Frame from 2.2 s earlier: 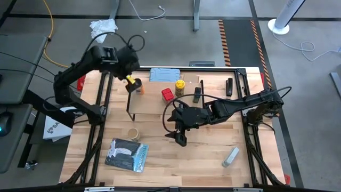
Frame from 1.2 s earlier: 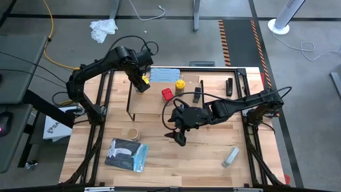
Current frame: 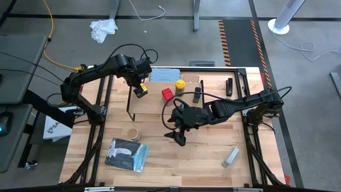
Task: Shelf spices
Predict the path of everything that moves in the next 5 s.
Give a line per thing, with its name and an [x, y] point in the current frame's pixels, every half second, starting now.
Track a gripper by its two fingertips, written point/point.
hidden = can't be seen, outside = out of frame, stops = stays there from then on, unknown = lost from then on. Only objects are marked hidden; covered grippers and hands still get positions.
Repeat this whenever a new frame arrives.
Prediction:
orange spice jar with black lid: hidden [141, 91] [136, 122] hidden [148, 140] stops
robot's left gripper: [135, 83]/[140, 90] [137, 88]/[138, 95] [139, 125]/[135, 133] [149, 135]/[145, 141] [149, 133]/[142, 142] [150, 123]/[143, 132] [150, 93]/[151, 105] [143, 82]/[147, 93] [144, 83]/[148, 94] [144, 83]/[147, 94] [142, 76]/[147, 87]
robot's right gripper: [165, 135]/[168, 122] [165, 135]/[168, 122] [167, 133]/[170, 120] [166, 133]/[170, 120] [167, 133]/[170, 120] [167, 134]/[170, 120] [183, 102]/[190, 89] [192, 91]/[204, 87] [188, 94]/[201, 91] [193, 91]/[197, 90] [193, 106]/[196, 103]

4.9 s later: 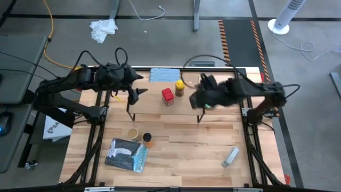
spice jar with yellow lid: [180, 88] [180, 88] [180, 88] [180, 88] [180, 88] [180, 88] [180, 88] [180, 88] hidden [188, 129] hidden
robot's right gripper: [196, 95]/[200, 93] [193, 141]/[195, 137] [180, 152]/[181, 147] [174, 154]/[178, 146] [178, 127]/[184, 117] [177, 84]/[186, 80] [173, 84]/[182, 79] [176, 88]/[185, 83] [178, 86]/[185, 81] [187, 116]/[192, 108] [200, 149]/[206, 144]

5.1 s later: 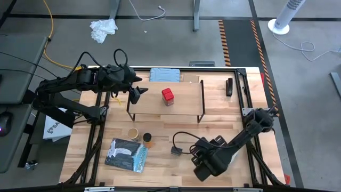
robot's left gripper: [142, 80]/[147, 89] [142, 81]/[148, 90] [148, 79]/[153, 88] [165, 86]/[164, 98] [169, 92]/[163, 102] [171, 90]/[165, 100] [170, 85]/[164, 95] [172, 90]/[166, 99] [163, 93]/[158, 104] [141, 75]/[142, 88] [120, 65]/[126, 77]
robot's right gripper: [201, 149]/[207, 144] [195, 148]/[202, 142] [196, 150]/[205, 137] [189, 138]/[198, 124] [188, 139]/[197, 125] [187, 138]/[196, 124] [184, 140]/[194, 126] [183, 141]/[192, 127] [181, 132]/[192, 119] [163, 104]/[175, 95] [163, 105]/[175, 97]

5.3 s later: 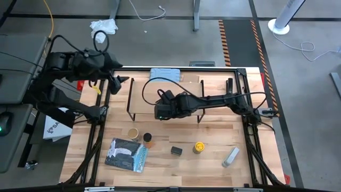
red spice tin: hidden [194, 125] [201, 145] [204, 162] [199, 162] stops
wooden shelf with black frame: [166, 99] [166, 99] [166, 99] [166, 99] [166, 99] [166, 99] [166, 99] [167, 97] [169, 91] [171, 84] [173, 79]
robot's left gripper: [122, 66]/[129, 77] [123, 65]/[129, 76] [120, 63]/[127, 75] [120, 62]/[127, 73] [120, 63]/[127, 73] [122, 73]/[127, 84] [148, 113]/[148, 113] [152, 123]/[152, 123] [155, 117]/[155, 117] [159, 109]/[159, 109] [157, 95]/[157, 95]
robot's right gripper: [164, 105]/[173, 99] [181, 112]/[187, 107] [205, 161]/[211, 158] [198, 165]/[203, 161] [195, 170]/[204, 158] [206, 165]/[212, 155] [185, 135]/[185, 135] [184, 117]/[184, 117] [188, 111]/[188, 111] [195, 101]/[195, 101] [195, 96]/[195, 96]

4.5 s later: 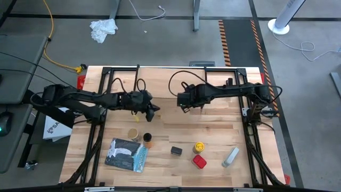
wooden shelf with black frame: [171, 84] [173, 79] [173, 77] stops
robot's left gripper: [159, 109]/[159, 109] [157, 95]/[157, 95] [161, 101]/[161, 101] [165, 109]/[165, 109] [165, 110]/[165, 110] [162, 107]/[162, 107] [157, 98]/[157, 98] [144, 95]/[144, 95] [125, 133]/[125, 133] [136, 145]/[136, 145] [143, 148]/[143, 148]
robot's right gripper: [195, 101]/[195, 101] [195, 96]/[195, 96] [198, 91]/[198, 91] [194, 95]/[194, 95] [200, 111]/[200, 111] [204, 98]/[204, 98] [204, 93]/[204, 93] [196, 94]/[196, 94] [198, 118]/[198, 118] stops

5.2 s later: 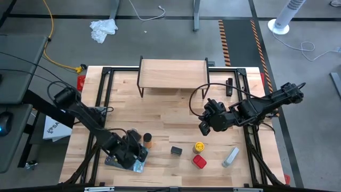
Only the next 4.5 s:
robot's left gripper: [144, 148]/[144, 148] [145, 147]/[145, 147] [145, 143]/[145, 143] [149, 146]/[149, 146] [146, 150]/[146, 150] [145, 141]/[145, 141] [138, 118]/[138, 118] [131, 111]/[131, 111] [128, 110]/[128, 110] [127, 110]/[127, 110]
robot's right gripper: [199, 118]/[199, 118] [198, 117]/[198, 117] [198, 116]/[198, 116] [198, 116]/[198, 116] [200, 116]/[200, 116] [210, 121]/[210, 121] [222, 123]/[222, 123] [225, 122]/[225, 122] [223, 124]/[223, 124] [217, 120]/[217, 120]

